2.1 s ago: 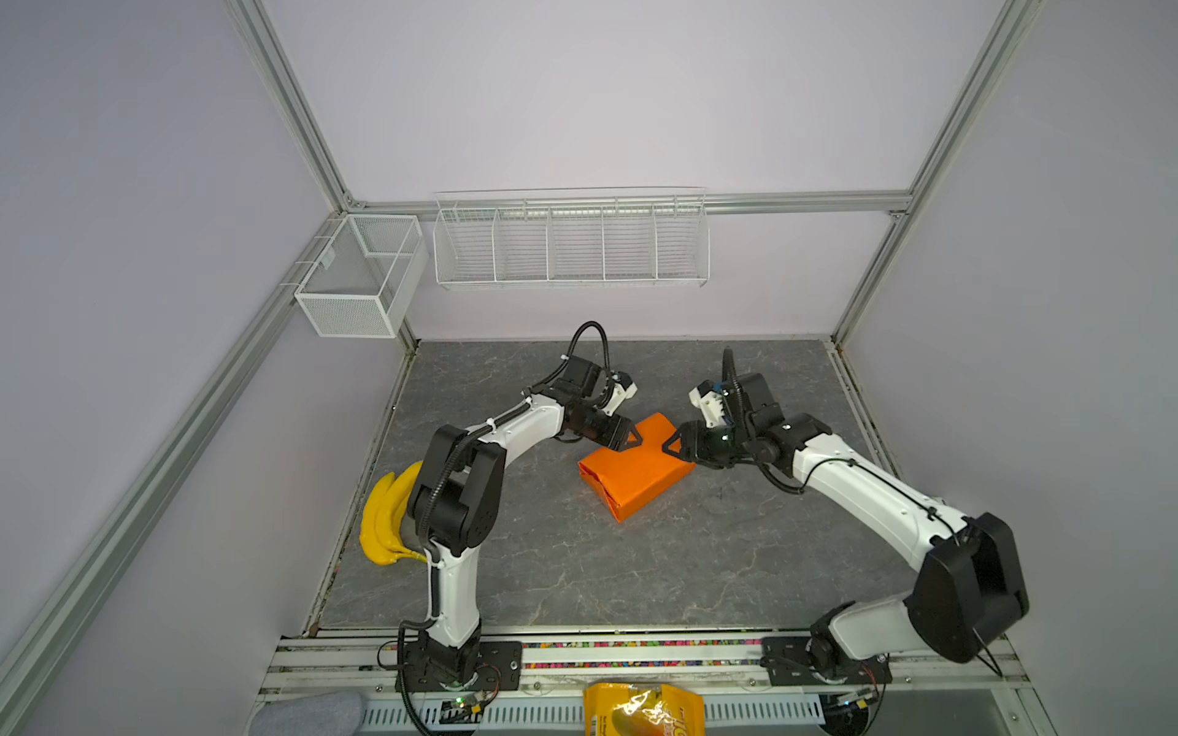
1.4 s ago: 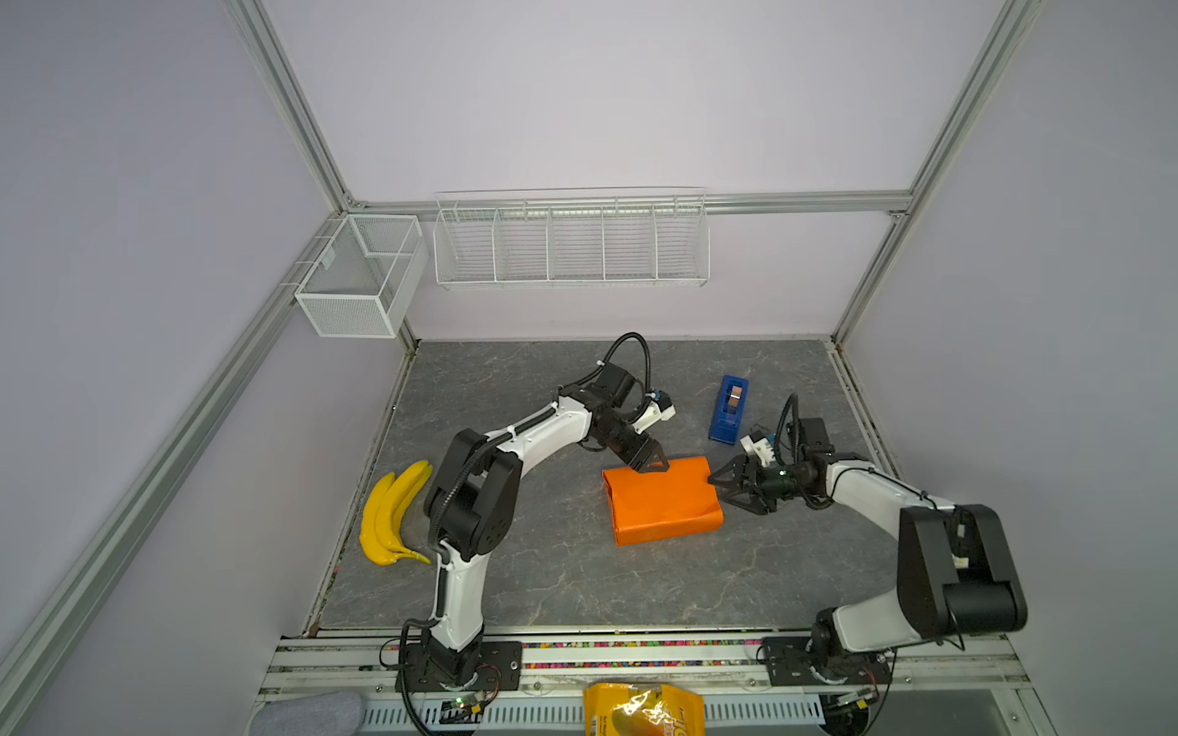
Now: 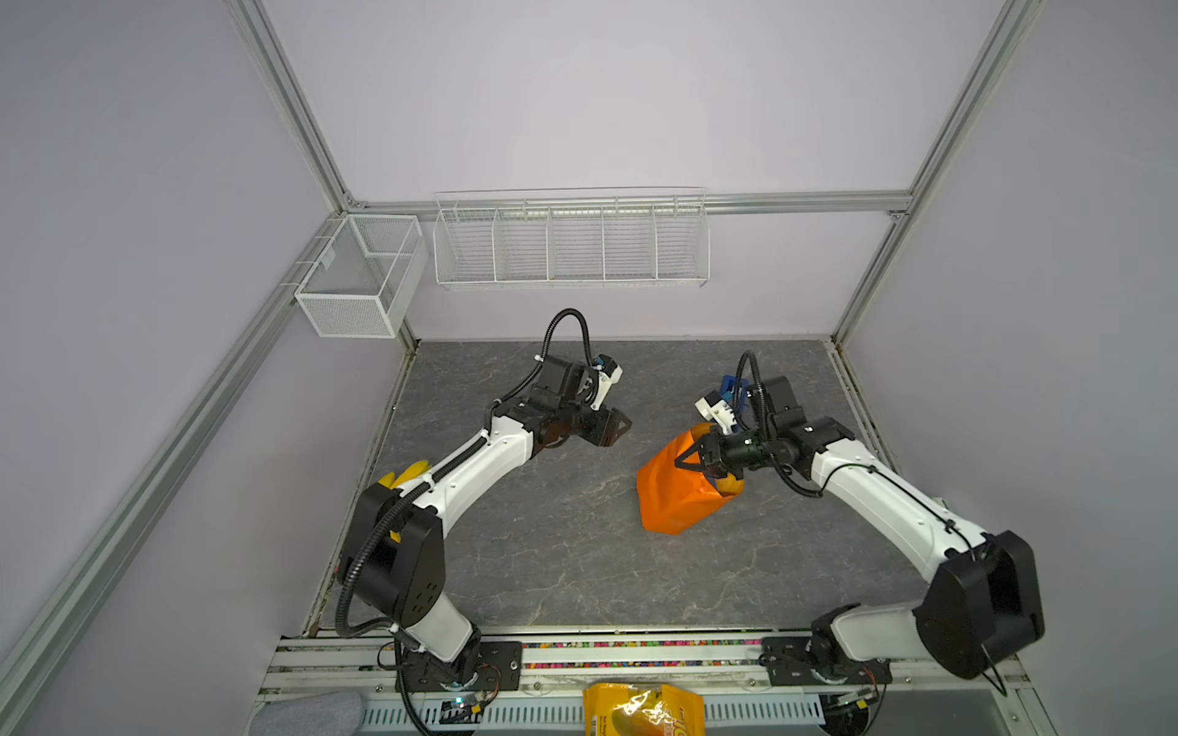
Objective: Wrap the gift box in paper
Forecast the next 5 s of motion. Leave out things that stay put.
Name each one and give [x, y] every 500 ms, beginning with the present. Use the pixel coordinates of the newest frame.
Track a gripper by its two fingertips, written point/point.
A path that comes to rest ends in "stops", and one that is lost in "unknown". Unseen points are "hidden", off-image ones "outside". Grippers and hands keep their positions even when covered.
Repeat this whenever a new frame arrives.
gift box in orange wrapping paper: [685, 480] [674, 484] [670, 486] [670, 486] [670, 486] [670, 486] [670, 486] [665, 473] [652, 458] [631, 443] [631, 443]
robot's left gripper: [608, 414]/[630, 424] [604, 421]/[626, 431] [604, 421]/[625, 429] [601, 422]/[622, 430] [602, 422]/[622, 430] [625, 427]/[636, 430] [640, 444]/[646, 446] [641, 446]/[644, 447] [611, 448]/[614, 448] [593, 458]/[598, 458] [580, 446]/[590, 447]
robot's right gripper: [675, 464]/[676, 465] [652, 470]/[665, 474] [669, 468]/[676, 468] [663, 478]/[665, 477] [661, 478]/[663, 477] [703, 467]/[707, 466] [700, 543]/[702, 544] [681, 517]/[683, 518] [676, 478]/[677, 479] [666, 452]/[667, 452] [674, 439]/[684, 441]

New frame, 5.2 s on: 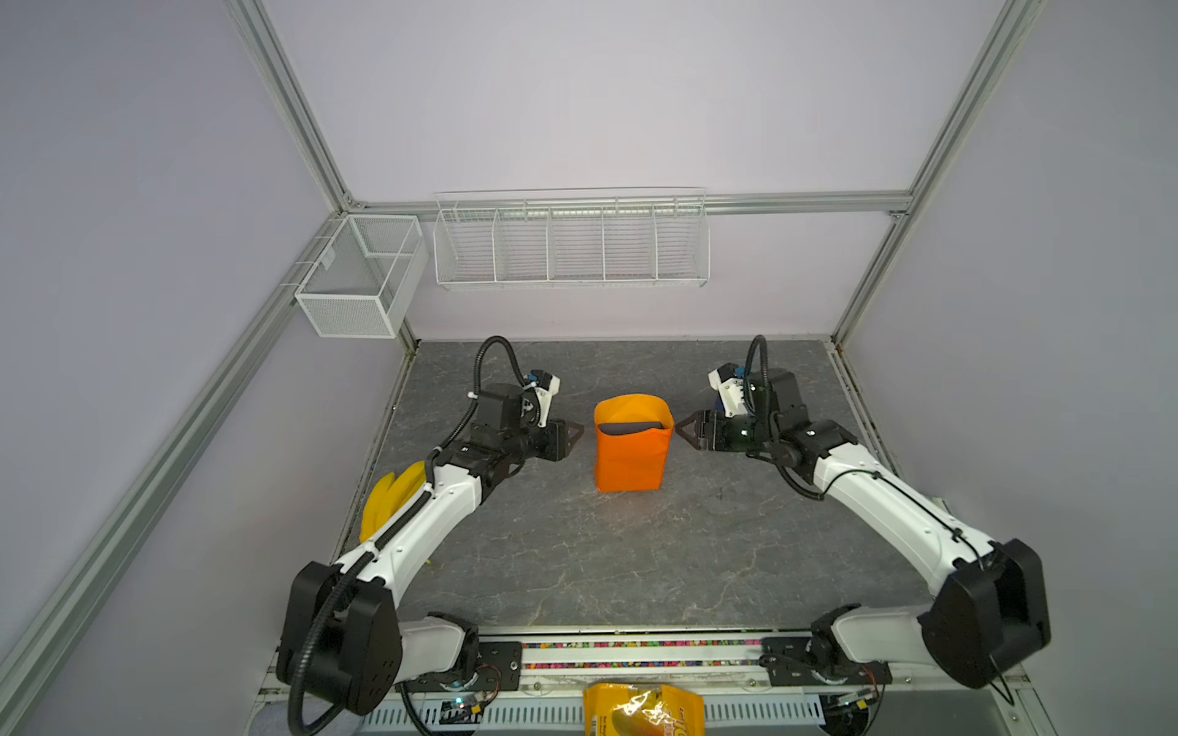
robot's left gripper: [564, 426]/[581, 429] [545, 423]/[582, 438] [578, 430]/[611, 449] [585, 424]/[617, 440] [587, 424]/[618, 437] [588, 426]/[617, 437] [585, 423]/[616, 436] [588, 427]/[615, 436] [593, 423]/[611, 428] stops
robot's right gripper: [677, 428]/[700, 430] [674, 435]/[703, 428] [652, 442]/[678, 430] [645, 438]/[669, 427] [641, 443]/[668, 432] [640, 438]/[669, 429] [644, 435]/[670, 430] [645, 436]/[671, 432] [644, 435]/[676, 434] [635, 430]/[663, 433] [646, 423]/[659, 425]

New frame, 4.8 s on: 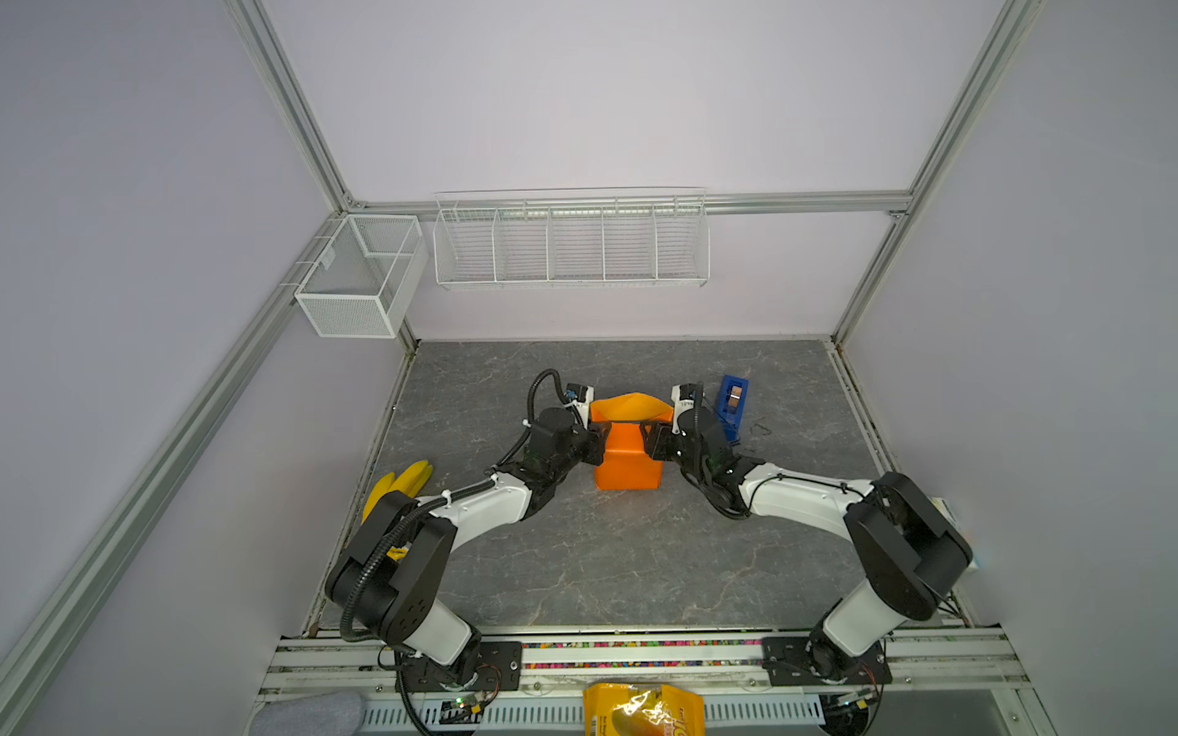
robot's right gripper: [640, 425]/[659, 427] [652, 422]/[659, 423] [660, 420]/[661, 420] [665, 424]/[666, 424] [671, 413]/[673, 413] [672, 416]/[674, 416] [672, 414]/[686, 414] [646, 421]/[651, 421] [638, 423]/[641, 424] stops

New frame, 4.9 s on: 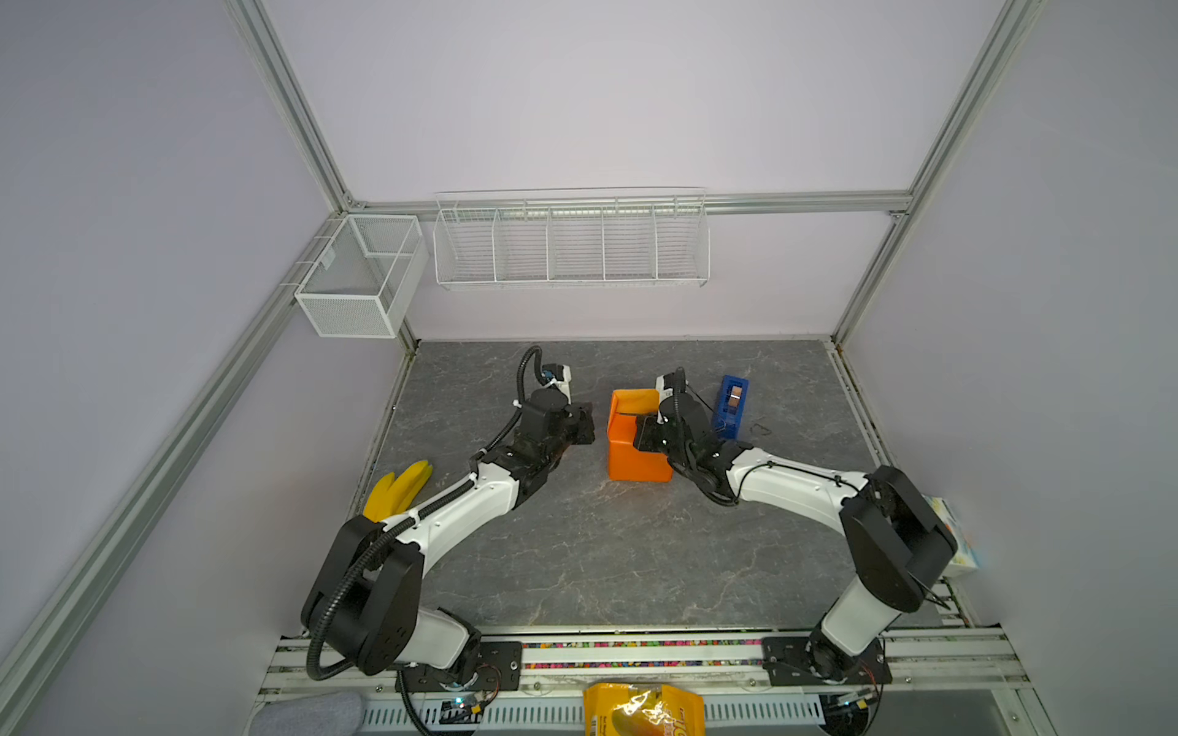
robot's left gripper: [582, 406]/[591, 406] [598, 429]/[606, 427] [603, 427]/[611, 426] [604, 423]/[613, 422] [604, 422]/[614, 421] [599, 411]/[609, 409] [601, 397]/[616, 397] [601, 403]/[618, 405] [609, 400]/[620, 401] stops

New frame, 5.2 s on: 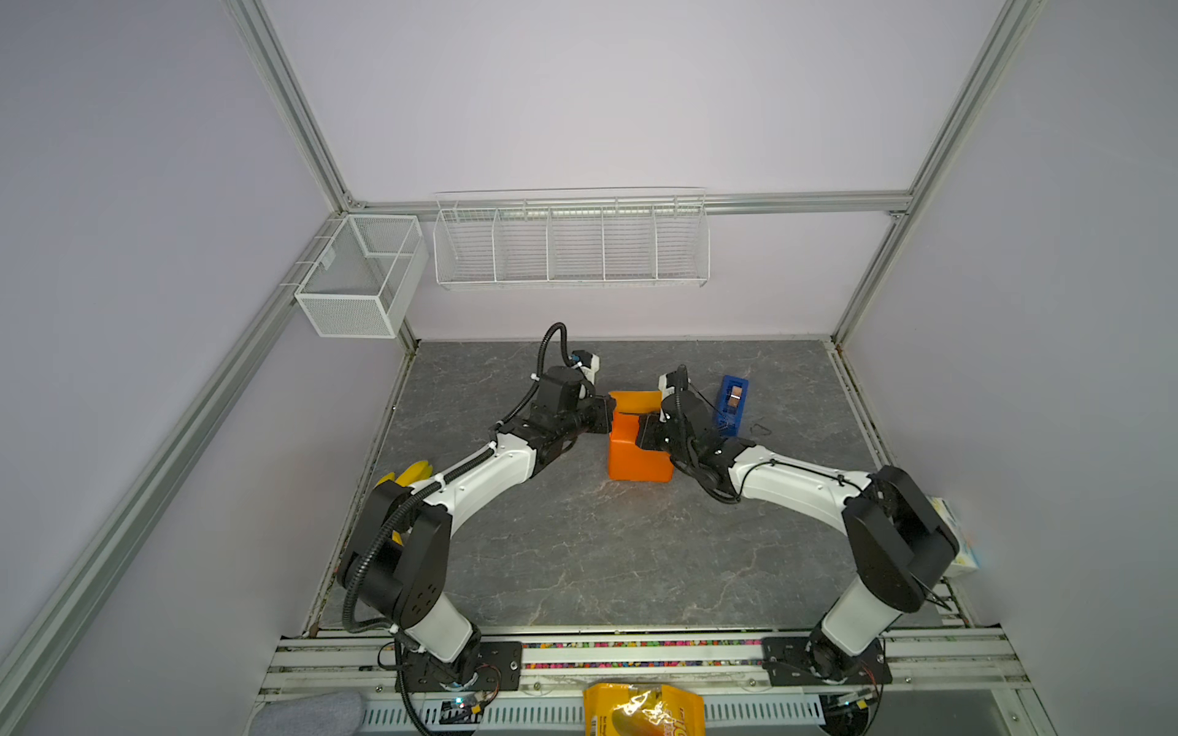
robot's left gripper: [612, 402]/[615, 402] [608, 404]/[619, 404] [613, 408]/[615, 408] [588, 401]/[602, 401] [596, 417]/[610, 416] [601, 414]/[614, 413] [599, 420]/[622, 417] [588, 417]/[613, 412] stops

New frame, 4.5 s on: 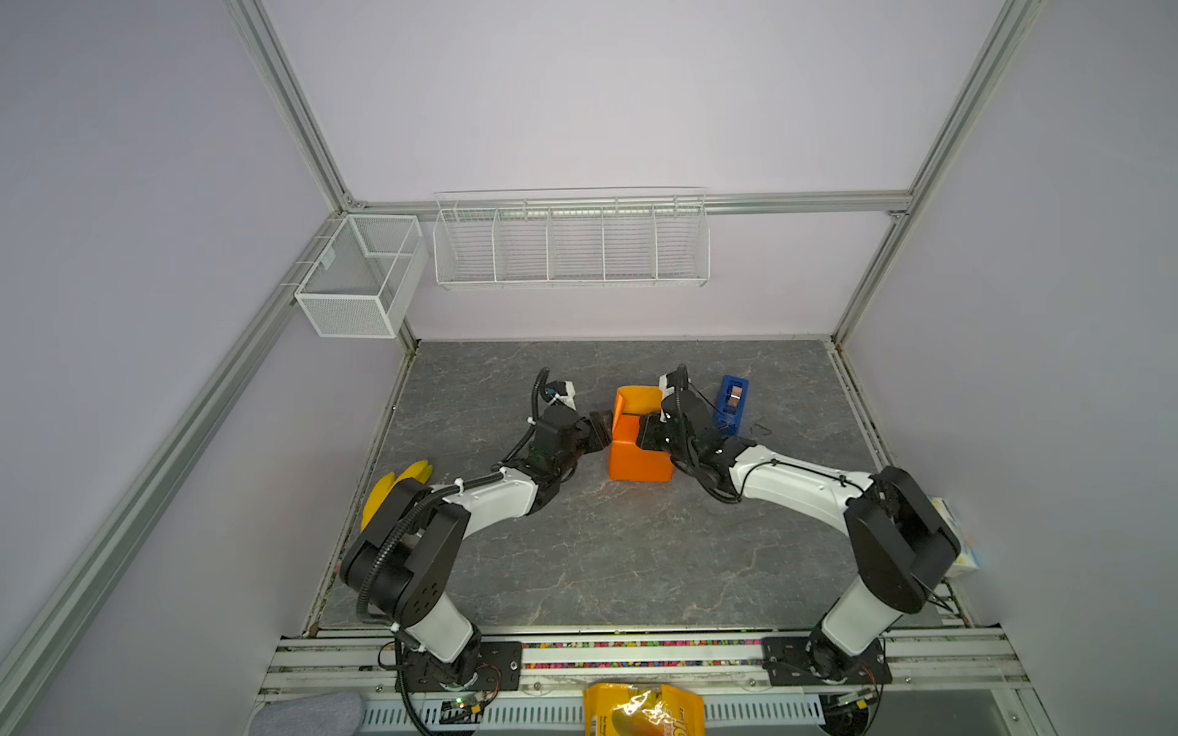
robot's left gripper: [586, 420]/[611, 414] [590, 422]/[613, 416] [592, 420]/[617, 415] [596, 423]/[623, 419] [596, 422]/[623, 419] [595, 422]/[623, 419] [594, 424]/[622, 421] [603, 429]/[632, 427] stops
robot's right gripper: [641, 420]/[642, 420] [641, 420]/[642, 420] [642, 420]/[644, 420] [651, 423]/[653, 423] [647, 410]/[648, 410] [631, 419]/[633, 419] [650, 417]/[652, 417] [650, 417]/[651, 417] [649, 422]/[651, 422] [644, 425]/[645, 425] [677, 400]/[685, 401]

